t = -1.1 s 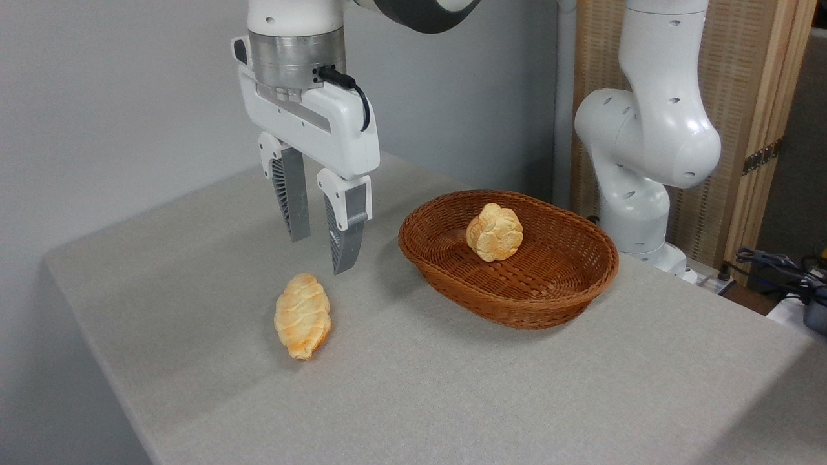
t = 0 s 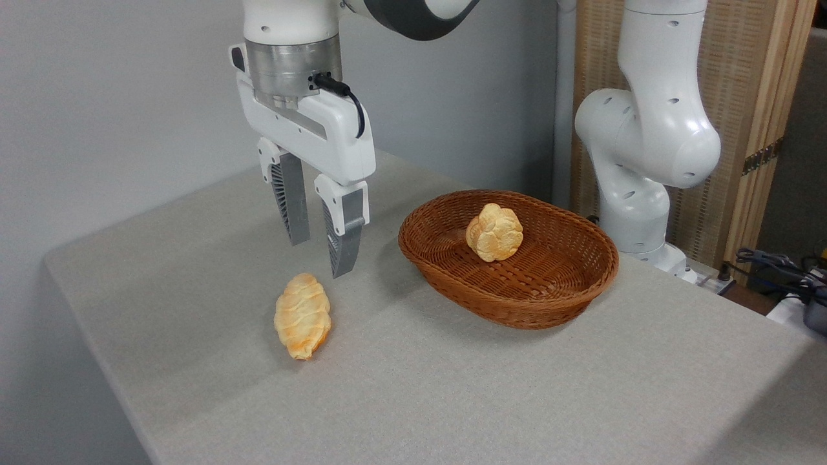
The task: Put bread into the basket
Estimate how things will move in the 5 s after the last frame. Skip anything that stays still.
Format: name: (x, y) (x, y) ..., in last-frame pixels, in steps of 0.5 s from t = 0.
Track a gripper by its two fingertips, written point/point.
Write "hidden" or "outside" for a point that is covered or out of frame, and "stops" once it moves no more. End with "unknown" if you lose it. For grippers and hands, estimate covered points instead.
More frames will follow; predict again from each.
oblong ridged bread: (302, 315) (302, 315) (302, 315) (302, 315) (302, 315) (302, 318) (301, 321) (301, 322) (300, 318) (310, 298) (368, 251)
robot gripper: (300, 242)/(342, 274) (300, 244)/(342, 276) (300, 244)/(342, 276) (302, 252)/(341, 284) (305, 259)/(340, 292) (298, 278)/(331, 310) (290, 299)/(320, 330) (288, 310)/(311, 336) (293, 315)/(305, 327) (303, 295)/(315, 306) (363, 247)/(375, 258)

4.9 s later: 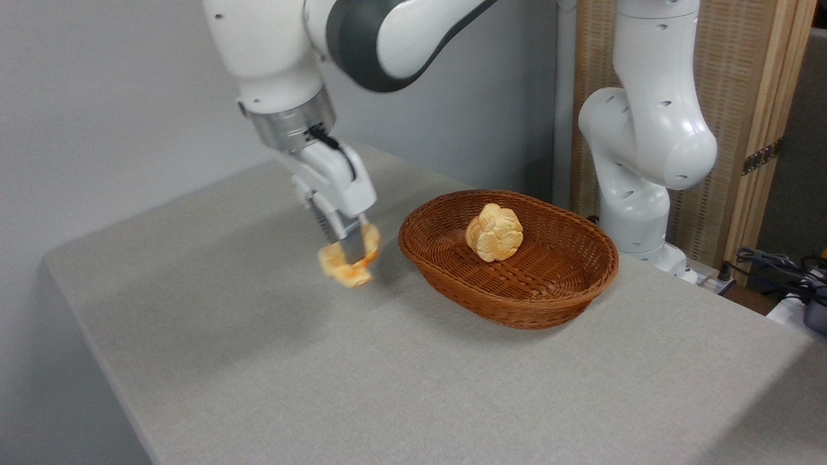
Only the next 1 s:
oblong ridged bread: (349, 253) (443, 240) (464, 247)
robot gripper: (344, 249)/(355, 261) (441, 238)/(452, 247) (447, 230)/(478, 254)

